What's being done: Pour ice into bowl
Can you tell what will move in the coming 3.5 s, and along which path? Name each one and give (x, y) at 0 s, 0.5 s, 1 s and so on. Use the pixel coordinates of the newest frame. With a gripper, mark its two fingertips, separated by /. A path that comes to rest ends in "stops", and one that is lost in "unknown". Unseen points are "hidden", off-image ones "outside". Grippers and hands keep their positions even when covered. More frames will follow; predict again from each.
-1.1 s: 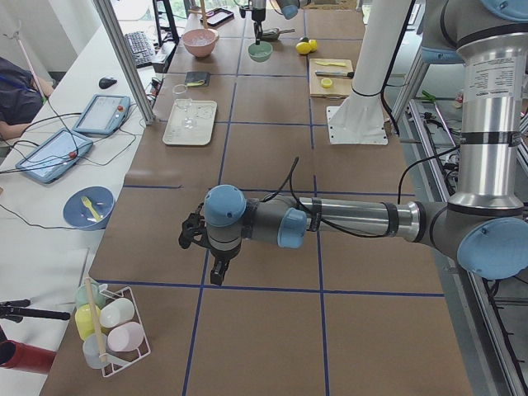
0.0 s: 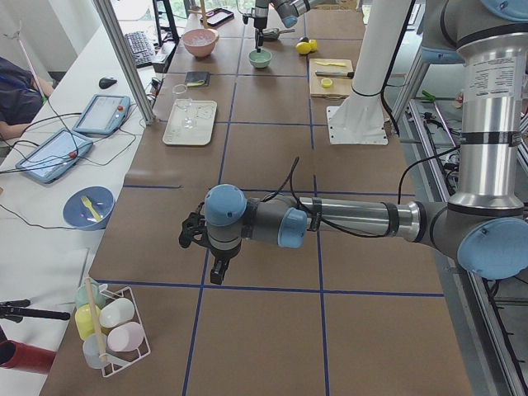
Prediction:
robot's left gripper: (220, 278)/(231, 249) (221, 278)/(231, 250) (223, 282)/(233, 253) (229, 286)/(238, 257) (233, 289)/(241, 260) (237, 292)/(244, 262) stops
robot's right gripper: (258, 53)/(257, 50) (256, 45)/(255, 39) (256, 23)/(254, 16) (259, 4)/outside (264, 5)/outside (268, 7)/outside stops

